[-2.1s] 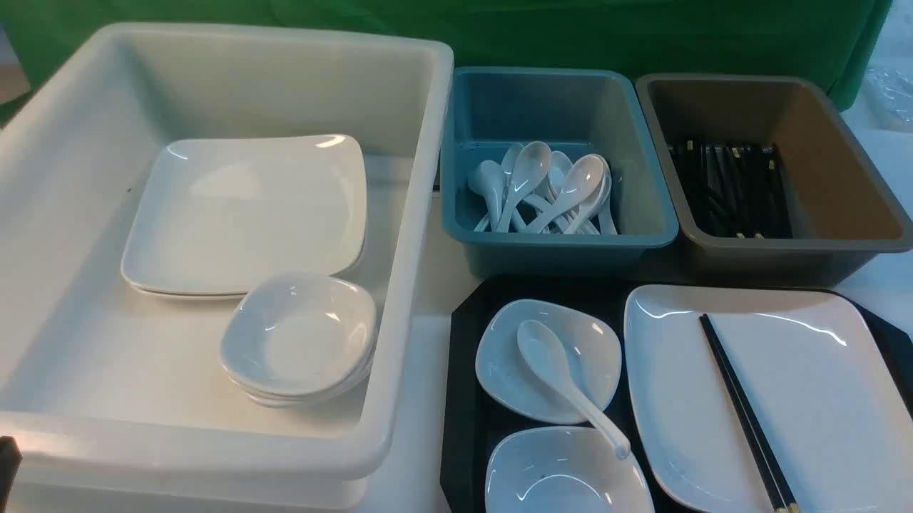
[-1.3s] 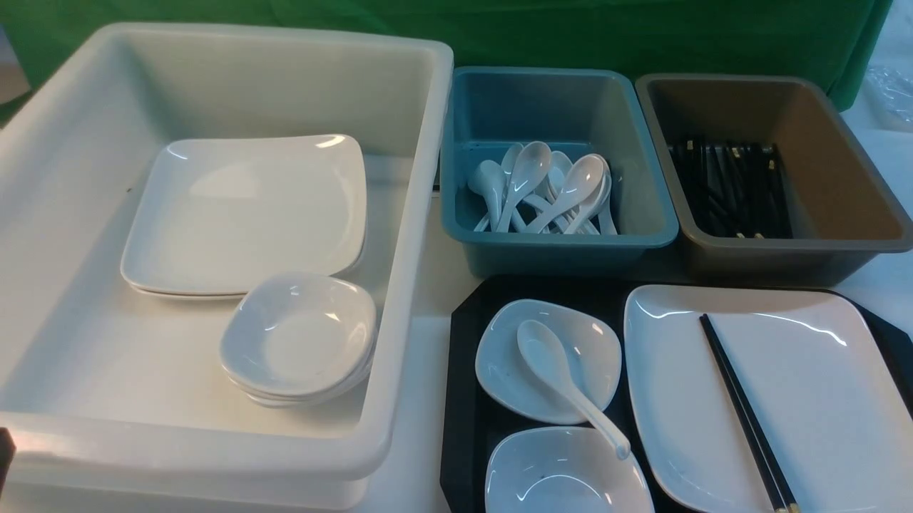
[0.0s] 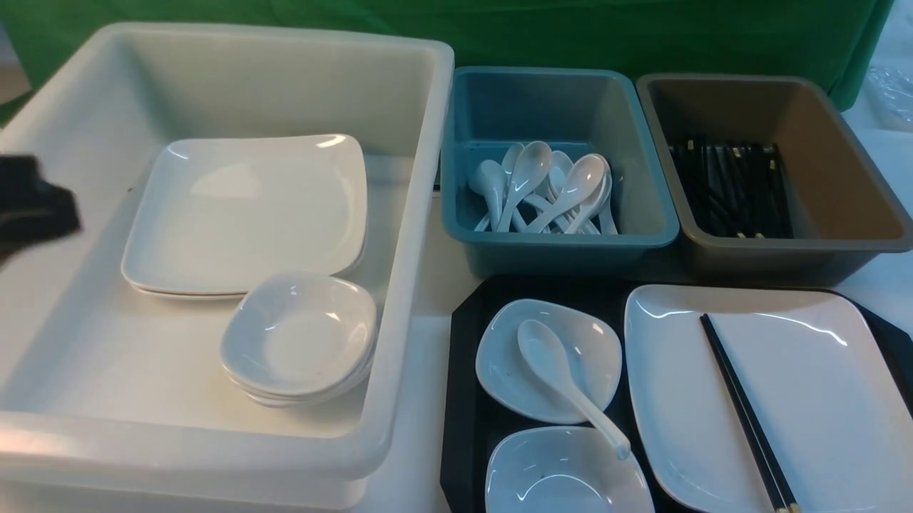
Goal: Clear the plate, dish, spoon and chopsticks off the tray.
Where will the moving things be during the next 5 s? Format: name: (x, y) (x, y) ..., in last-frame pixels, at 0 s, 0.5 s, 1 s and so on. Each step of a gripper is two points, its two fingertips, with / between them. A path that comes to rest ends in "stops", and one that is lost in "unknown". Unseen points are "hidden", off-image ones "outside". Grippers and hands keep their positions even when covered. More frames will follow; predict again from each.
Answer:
black chopsticks: (750, 419) (750, 419) (750, 419) (758, 416) (787, 352) (829, 112) (780, 84) (739, 190) stops
white soup spoon: (566, 382) (566, 382) (566, 382) (566, 382) (566, 382) (566, 382) (566, 382) (566, 382) (566, 382) (570, 362) (575, 329)
robot's left gripper: (63, 210)/(64, 209) (273, 315)/(273, 315) (443, 466)/(443, 466) (452, 455)/(452, 455) (475, 407)/(475, 407) (575, 108)/(575, 108) (625, 131)/(625, 132) (581, 283)/(582, 283) (575, 395)/(595, 400) (540, 391)/(599, 394) (550, 395)/(575, 396)
robot's right gripper: outside (909, 397)/(912, 397) (760, 415)/(804, 412) (736, 439)/(761, 437) (766, 402)/(782, 401) (824, 96)/(840, 98) (760, 85)/(777, 86) (787, 157)/(806, 157) (890, 147)/(894, 146) outside outside

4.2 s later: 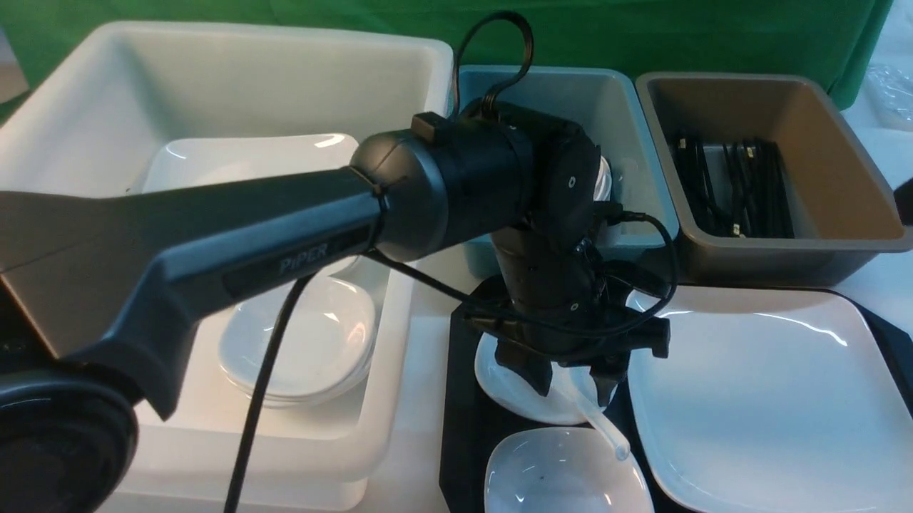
white soup spoon: (566, 382) (572, 349) (578, 316) (577, 281) (551, 238) (524, 195) hidden hidden (528, 185) stops
small white dish: (568, 490) (568, 491) (568, 492) (568, 493) (568, 493) (568, 493) (568, 493) (568, 493) (568, 493) (578, 490) (560, 387)
robot's left gripper: (553, 386)/(603, 393) (543, 388)/(596, 388) (541, 375)/(560, 378) (605, 204)/(625, 206) (524, 95)/(541, 92) (486, 142)/(527, 137) (545, 280)/(545, 280) (514, 416)/(537, 434) (495, 427)/(548, 471) (514, 460)/(531, 473) (531, 352)/(535, 355)
robot's right gripper: (907, 204)/(912, 204) outside outside (912, 210)/outside (851, 154)/(860, 148) (839, 173)/(848, 166) (837, 178)/(846, 172) (826, 298)/(831, 290) (896, 358)/(898, 356) (861, 381)/(863, 379) (847, 387)/(849, 385)

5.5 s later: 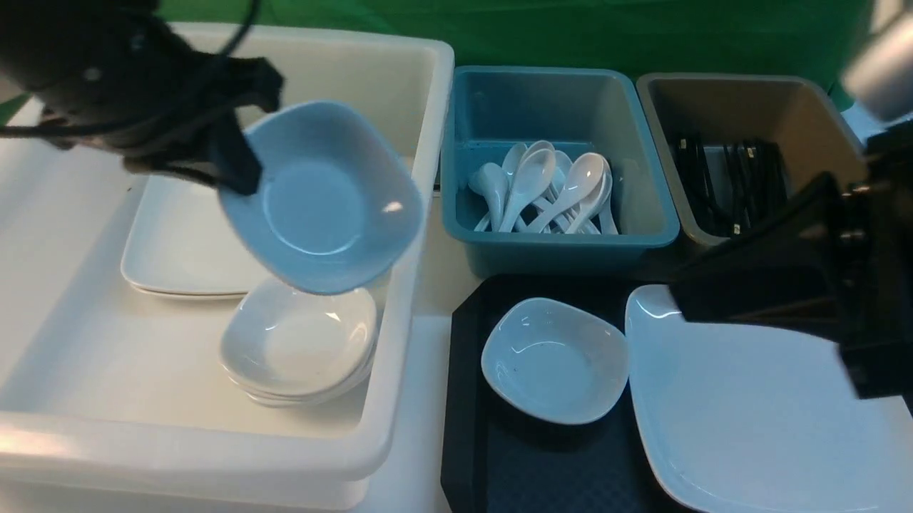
small white dish: (320, 197) (267, 292) (288, 320) (297, 331) stops
small white dish: (553, 361) (553, 361) (553, 361) (553, 361) (553, 361) (555, 361) (553, 326) (428, 162) (301, 195) (282, 305) (294, 323)
robot's left gripper: (248, 178)/(252, 178) (204, 305)/(207, 302) (156, 338)/(211, 317) (330, 162)/(332, 162) (572, 397)/(587, 414) (561, 389)/(598, 447) (585, 373)/(588, 377) (560, 105)/(563, 108) (291, 152)/(295, 154) (330, 294)/(333, 296) (308, 304)/(347, 333)
robot's right gripper: (688, 294)/(690, 291) (483, 245)/(485, 242) (494, 248)/(496, 245) (832, 205)/(836, 202) outside outside outside (879, 271)/(882, 270) (672, 249)/(674, 247) (558, 187)/(561, 186) (565, 169)/(568, 168)

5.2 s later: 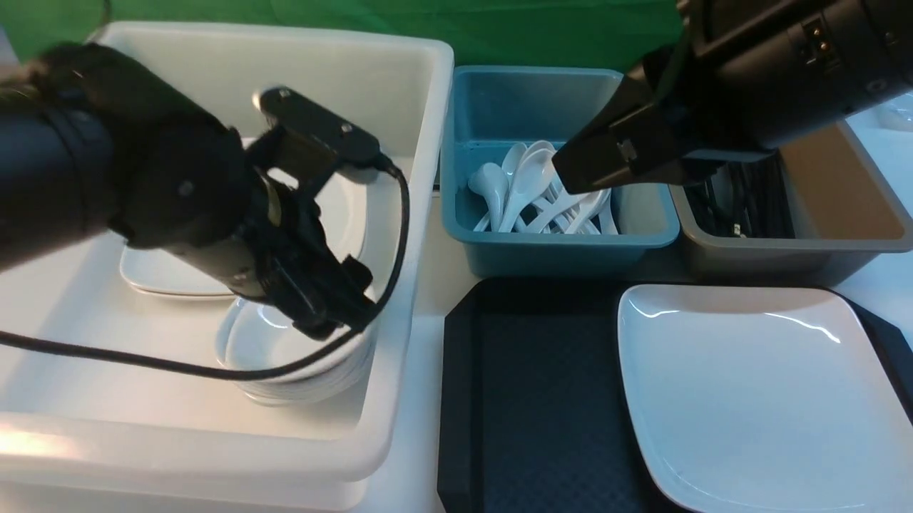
large white square plate: (766, 400) (766, 400) (766, 400) (766, 400) (768, 413) (769, 425) (757, 399) (725, 318) (608, 177) (414, 48) (174, 21)
robot's left gripper: (287, 269)/(344, 308) (361, 276)/(368, 279) (621, 319)/(623, 320) (620, 305)/(673, 327) (617, 306)/(674, 321) (632, 321)/(656, 326) (651, 303)/(661, 306) (651, 170)/(655, 171) (587, 8)/(591, 8) outside outside
robot's right gripper: (567, 171)/(570, 169) (732, 144)/(735, 143) outside outside outside outside outside outside outside (777, 70)/(778, 69) (534, 72)/(537, 70)

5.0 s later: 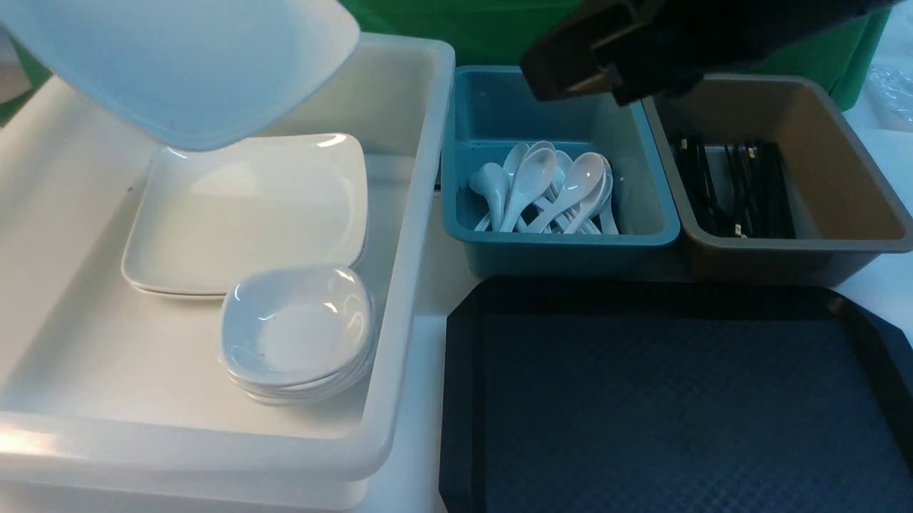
large white square plate: (174, 21) (176, 122) (218, 174) (243, 188) (250, 200) stops
robot's left gripper: outside (23, 149)/(25, 146) (100, 206)/(101, 204) (129, 233)/(146, 210) (117, 238)/(165, 207) (112, 197)/(150, 183) (203, 126)/(203, 126) (151, 277)/(151, 277) (142, 284)/(142, 284) (130, 272)/(131, 272) (104, 282)/(104, 282)
robot's right gripper: (534, 72)/(537, 70) (453, 51)/(455, 50) (447, 61)/(449, 59) (433, 63)/(436, 62) (439, 83)/(442, 81) (441, 87)/(444, 86) outside outside outside outside outside

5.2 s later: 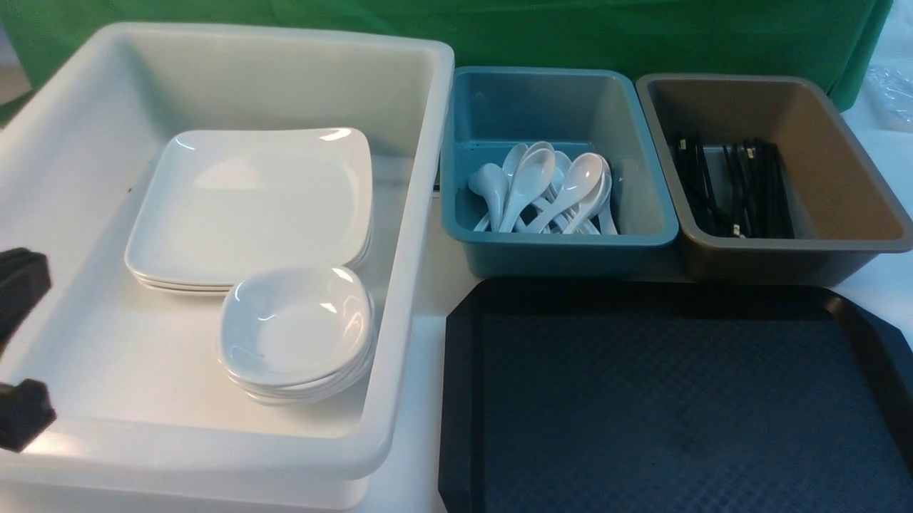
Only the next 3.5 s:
robot's left gripper: (34, 266)/(34, 266) outside outside stops

